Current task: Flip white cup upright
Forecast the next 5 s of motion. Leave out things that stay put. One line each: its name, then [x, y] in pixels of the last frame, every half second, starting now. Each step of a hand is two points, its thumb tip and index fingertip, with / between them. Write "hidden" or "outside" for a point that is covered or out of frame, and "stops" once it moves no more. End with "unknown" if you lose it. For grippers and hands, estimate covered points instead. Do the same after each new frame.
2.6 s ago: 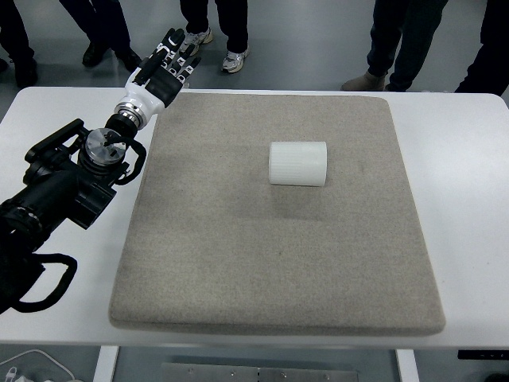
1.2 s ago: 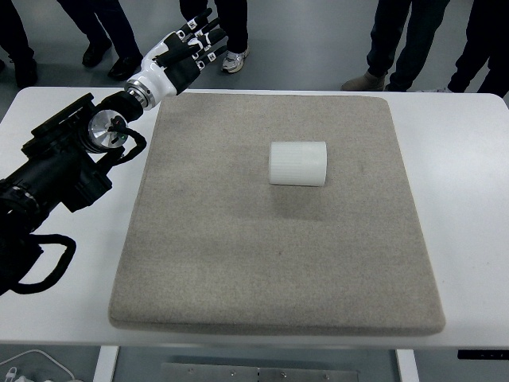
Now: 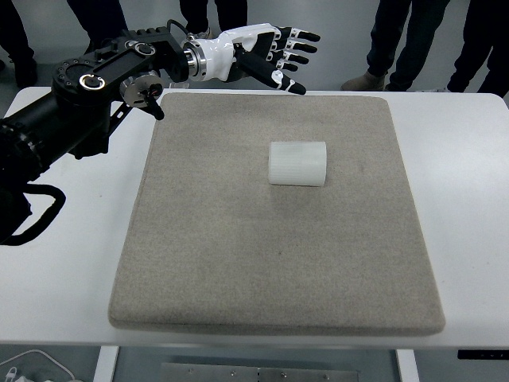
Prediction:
black and white robot hand: [305, 92]/[320, 38] [292, 115]/[317, 63] [287, 143]/[321, 96] [288, 164]/[323, 122] [285, 172]/[317, 132] [280, 175]/[311, 134] [288, 173]/[319, 132] [293, 178]/[327, 138] [292, 184]/[326, 146] [289, 188]/[321, 151] [292, 182]/[322, 144]

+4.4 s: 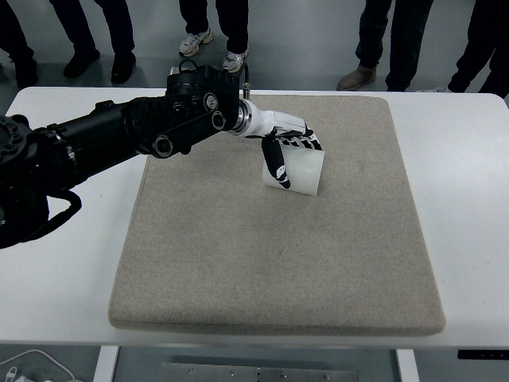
white mug: [293, 169] [294, 168] [301, 148] [308, 115] [306, 85] [279, 69] [233, 61] [196, 72] [202, 91] [220, 119] [225, 135]
black and white robot hand: [289, 188]/[321, 150] [290, 187]/[321, 150] [297, 167]/[325, 126] [306, 134]/[324, 86] [302, 104]/[309, 51] [276, 87]/[269, 36] [232, 77]/[214, 31] [196, 88]/[176, 45] [202, 107]/[185, 62] [219, 135]/[205, 88] [224, 150]/[213, 105]

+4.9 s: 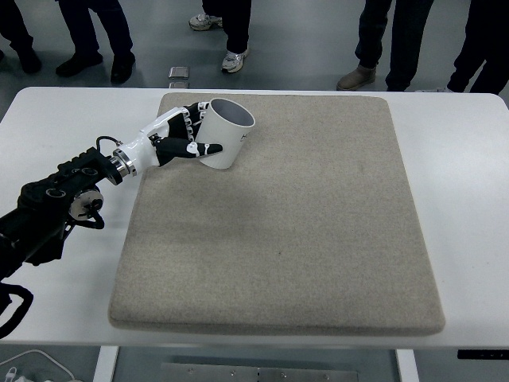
white mug: [224, 133] [231, 145] [231, 150] [230, 145] [226, 145] [223, 145] [219, 145] stops
black and white robot hand: [223, 148]/[212, 103] [228, 159]/[220, 114] [229, 165]/[221, 119] [228, 160]/[219, 115] [228, 157]/[226, 110] [229, 153]/[231, 104] [227, 143]/[229, 93] [225, 127]/[226, 76] [225, 96]/[223, 43] [218, 54]/[209, 6] [209, 28]/[187, 0]

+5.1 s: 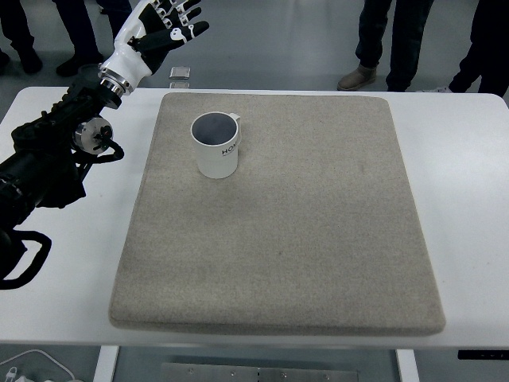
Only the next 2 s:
black and white robot hand: [208, 25]/[184, 0] [188, 8]/[159, 0] [174, 42]/[163, 25] [162, 65]/[164, 45] [159, 67]/[163, 49]

